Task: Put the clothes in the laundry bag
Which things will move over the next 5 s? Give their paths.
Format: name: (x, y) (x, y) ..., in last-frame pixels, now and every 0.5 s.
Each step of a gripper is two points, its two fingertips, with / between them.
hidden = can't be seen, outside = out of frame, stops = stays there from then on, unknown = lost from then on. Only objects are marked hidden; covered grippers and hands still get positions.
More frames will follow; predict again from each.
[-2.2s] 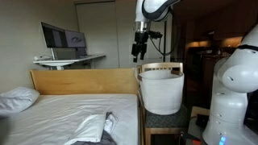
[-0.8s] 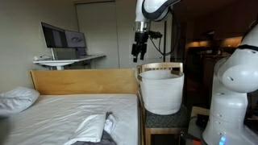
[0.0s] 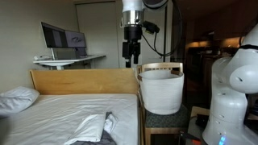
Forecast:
gripper: (136, 64)/(129, 67) (124, 78)/(111, 91) (112, 95)/(97, 116) (103, 111)/(90, 133) (97, 110)/(81, 132) (82, 118)/(64, 135) (88, 123)/(73, 136) (92, 128)/(81, 139) (93, 125)/(82, 136) (95, 131)/(84, 142) (98, 131)/(89, 141)

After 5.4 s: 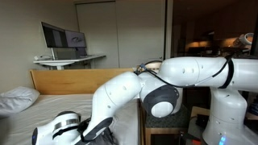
gripper: (103, 122)/(95, 131) (112, 116)/(109, 121) (114, 115)/(113, 116) (113, 115)/(113, 116) (105, 111)/(104, 112) (101, 106)/(100, 108) (100, 109)/(97, 118) (90, 111)/(89, 126) (85, 117)/(88, 131) (91, 117)/(96, 129) (92, 113)/(99, 124)

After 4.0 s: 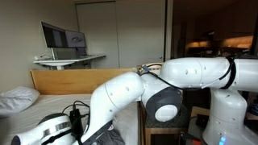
white cloth: hidden hidden hidden hidden hidden hidden hidden hidden hidden (96, 95) (105, 78)
gripper: (85, 117)/(88, 131) (91, 117)/(96, 129) (92, 113)/(99, 124) (95, 105)/(102, 115) (95, 105)/(100, 110) (97, 109)/(98, 109) (99, 109)/(99, 110) (94, 100)/(94, 101) (93, 91)/(93, 92) (97, 80)/(97, 81) (109, 63)/(109, 64)

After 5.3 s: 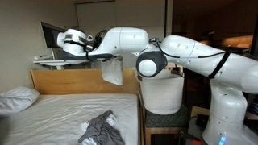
white cloth: (112, 70) (125, 63) (138, 57) (143, 58) (141, 59) (141, 59) (129, 70) (107, 91) (101, 99) (100, 93) (102, 87)
gripper: (117, 55)/(116, 56) (129, 44)/(129, 45) (141, 38)/(141, 39) (146, 40)/(145, 41) (142, 43)/(142, 44) (141, 43)/(141, 44) (129, 52)/(128, 53) (104, 79)/(104, 80) (99, 90)/(99, 89) (98, 85)/(98, 84) (98, 82)/(99, 81)

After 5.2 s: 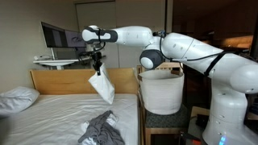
white cloth: (102, 84) (104, 78) (106, 73) (110, 66) (123, 56) (133, 51) (139, 48) (144, 46) (148, 54) (150, 67) (152, 80)
gripper: (100, 76)/(100, 76) (102, 62)/(103, 62) (101, 59)/(102, 59) (106, 54)/(107, 54) (118, 46)/(119, 46) (128, 41)/(129, 41) (129, 42)/(130, 42) (140, 36)/(141, 36) (145, 34)/(146, 35) (146, 33)/(147, 35) (145, 30)/(148, 34)

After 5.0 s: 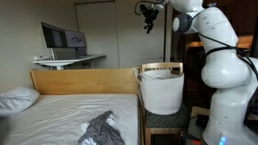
gripper: (145, 30)/(148, 34) (144, 31)/(145, 39) (142, 41)/(143, 49) (139, 47)/(140, 54) (136, 50)/(137, 57) (129, 52)/(129, 57) (127, 52)/(124, 56) (121, 52)/(119, 55) (119, 53)/(118, 55) (111, 54)/(115, 55) (109, 54)/(114, 54)

